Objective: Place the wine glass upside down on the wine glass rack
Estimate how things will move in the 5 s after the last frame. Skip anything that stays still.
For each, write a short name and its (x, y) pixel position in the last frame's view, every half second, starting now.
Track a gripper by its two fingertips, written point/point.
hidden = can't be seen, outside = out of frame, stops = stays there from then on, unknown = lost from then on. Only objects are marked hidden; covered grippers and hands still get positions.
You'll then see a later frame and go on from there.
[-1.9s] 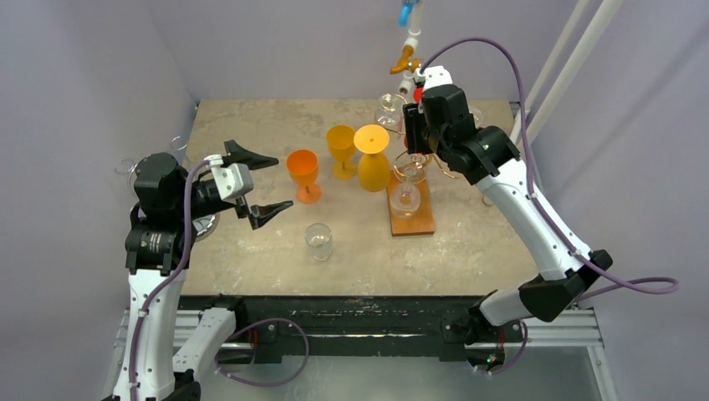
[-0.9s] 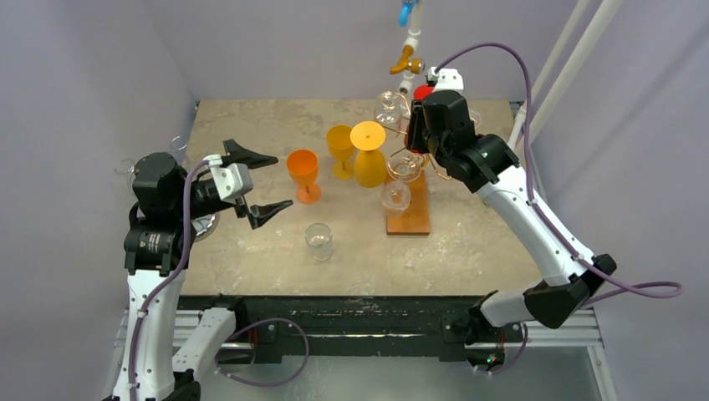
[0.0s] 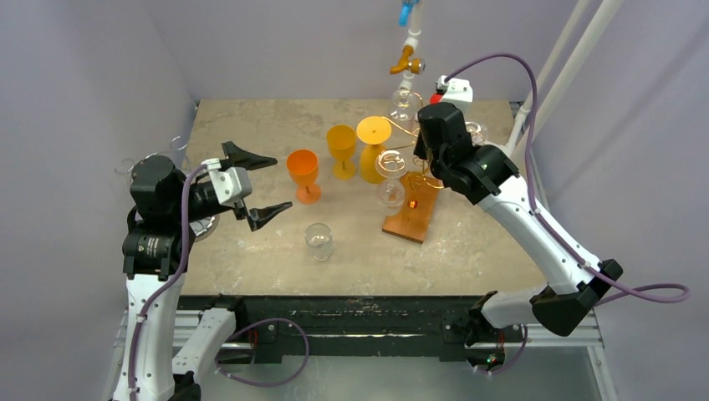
clear short-stemmed wine glass: (319, 241) (319, 241) (319, 241) (319, 241) (317, 246) (309, 241) (300, 226) (290, 211) (279, 199) (263, 190) (246, 181)
robot's left gripper: (277, 160)/(292, 201) (283, 180)/(293, 219) (302, 220)/(307, 251) (308, 210)/(317, 234) (314, 229)/(317, 237) (311, 230)/(312, 233) (287, 193)/(288, 197) (270, 193)/(272, 197) (258, 185)/(261, 188) (237, 185)/(241, 187) (224, 189)/(229, 191)
robot's right gripper: (423, 135)/(428, 136) (421, 124)/(441, 127) (430, 97)/(472, 106) (404, 123)/(444, 125) (349, 210)/(387, 199) (343, 263)/(379, 252) (323, 247)/(357, 241) (329, 215)/(354, 205) (278, 235)/(293, 224) (266, 228)/(266, 213) (258, 214)/(259, 195)

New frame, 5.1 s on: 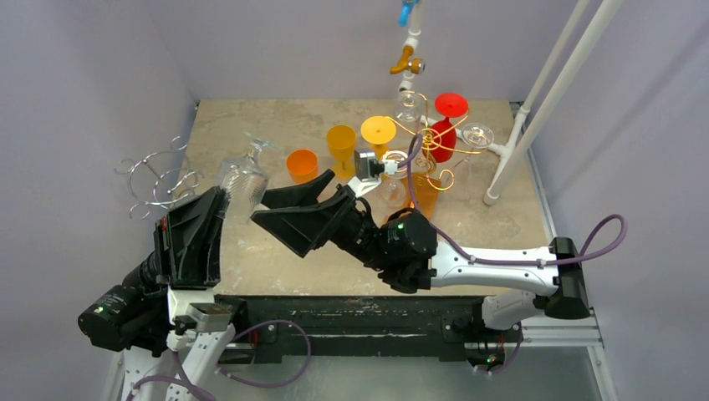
clear short-stemmed wine glass: (245, 181) (253, 181) (275, 189) (314, 194) (328, 211) (313, 226) (308, 225) (302, 224) (326, 222) (391, 218) (437, 213)
robot's left gripper: (222, 190)/(227, 191) (228, 194)/(233, 196) (233, 195)/(238, 197) (256, 196)/(273, 232) (267, 167)/(283, 209) (278, 187)/(284, 232) (280, 195)/(284, 217) (282, 203)/(282, 207) (281, 197)/(285, 216) (275, 176)/(287, 227) (278, 174)/(289, 224)
robot's right gripper: (255, 213)/(256, 193) (237, 202)/(239, 184) (232, 204)/(231, 191) (307, 196)/(320, 180) (316, 257)/(329, 232) (304, 253)/(316, 226) (288, 254)/(300, 228) (284, 251)/(296, 225) (290, 247)/(302, 221) (353, 232)/(370, 209) (422, 223)/(448, 211)

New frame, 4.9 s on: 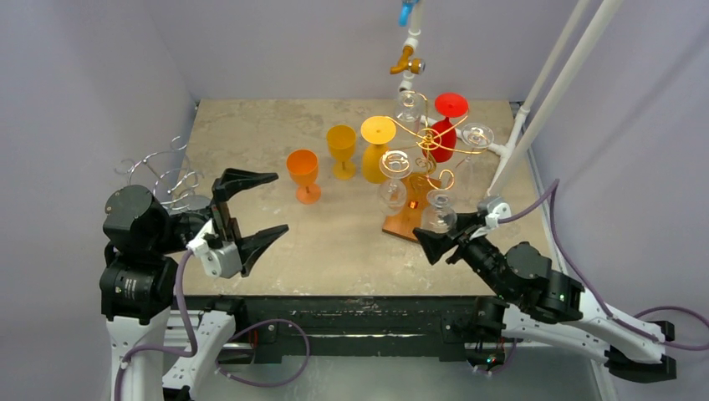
clear short-stemmed wine glass: (439, 213) (433, 214) (424, 216) (364, 224) (310, 232) (304, 236) (298, 240) (338, 228) (410, 210) (448, 199) (450, 196)
robot's left gripper: (277, 175)/(289, 225) (281, 175)/(291, 224) (284, 179)/(293, 228) (291, 183)/(296, 231) (290, 203)/(292, 254) (292, 207)/(293, 259) (295, 216)/(294, 247) (293, 194)/(295, 245) (289, 185)/(295, 236) stops
robot's right gripper: (414, 227)/(437, 213) (434, 212)/(464, 205) (405, 238)/(427, 217) (334, 269)/(343, 241) (303, 261)/(311, 231) (300, 264)/(305, 233) (301, 266)/(305, 234) (320, 261)/(329, 231) (412, 217)/(438, 202) (431, 212)/(461, 204) (425, 198)/(455, 193)

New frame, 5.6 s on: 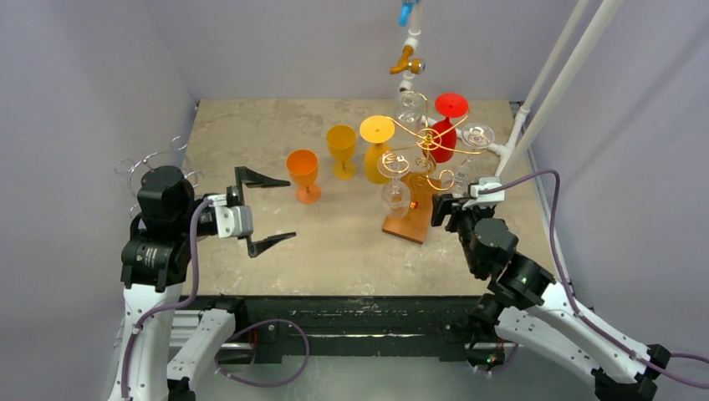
clear short-stemmed wine glass: (455, 192) (461, 189) (467, 187) (408, 221) (348, 256) (333, 259) (324, 263) (331, 273) stops
robot's right gripper: (434, 194)/(463, 192) (439, 193)/(468, 190) (438, 202)/(465, 191) (390, 242)/(404, 220) (341, 279)/(354, 256) (312, 265)/(330, 247) (312, 275)/(332, 257) (312, 278)/(338, 258) (343, 274)/(367, 264) (409, 263)/(419, 267) (418, 243)/(424, 246)

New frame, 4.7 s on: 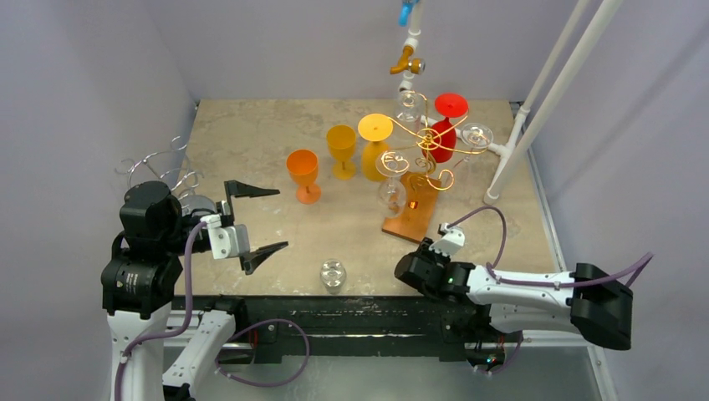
gold wire rack with wooden base: (423, 173) (422, 171) (417, 164) (411, 157) (408, 154) stops
yellow goblet: (374, 146) (374, 144) (372, 136) (370, 124) (371, 117) stops
clear round wine glass: (392, 181) (388, 176) (383, 168) (373, 157) (368, 150) stops
clear round wine glass: (408, 109) (407, 106) (406, 97) (407, 88) (410, 84) stops
clear tall flute glass: (469, 156) (467, 155) (460, 153) (452, 152) (448, 151) stops
robot's left gripper: (279, 191)/(289, 241) (280, 192)/(289, 241) (281, 192)/(290, 241) (281, 192)/(290, 241) (281, 192)/(290, 241) (283, 192)/(291, 240) (280, 184)/(292, 230) (282, 198)/(289, 242) (294, 246)/(286, 280) (308, 266)/(296, 298) (319, 256)/(306, 284)
robot's right gripper: (414, 253)/(423, 257) (417, 242)/(422, 244) (409, 234)/(413, 235) (396, 227)/(401, 228) (387, 223)/(391, 223) (367, 228)/(391, 228) (364, 234)/(391, 228) (339, 295)/(366, 274) (346, 299)/(372, 281) (339, 297)/(363, 281) (328, 290)/(354, 271)

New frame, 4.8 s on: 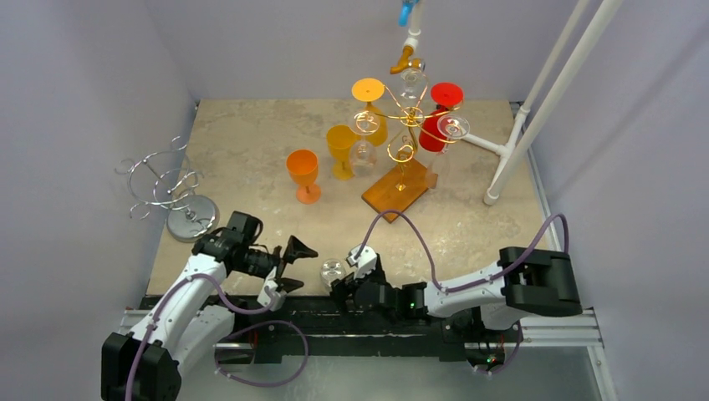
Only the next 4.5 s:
clear short-stemmed wine glass: (332, 276) (333, 273) (336, 271) (328, 266) (323, 269) (313, 261) (302, 256) (292, 257) (294, 250) (294, 245)
robot's left gripper: (317, 256)/(304, 285) (320, 250)/(307, 275) (317, 244)/(305, 268) (316, 240)/(305, 261) (302, 196)/(300, 222) (298, 213)/(291, 242) (293, 218)/(291, 241) (292, 228)/(291, 238) (291, 225)/(291, 228) (290, 219)/(290, 222)
robot's right gripper: (331, 292)/(357, 274) (324, 289)/(347, 267) (323, 282)/(342, 265) (318, 280)/(335, 258) (317, 292)/(328, 265) (311, 287)/(322, 259) (304, 289)/(315, 262) (289, 286)/(300, 261) (288, 278)/(300, 253) (285, 273)/(299, 245)

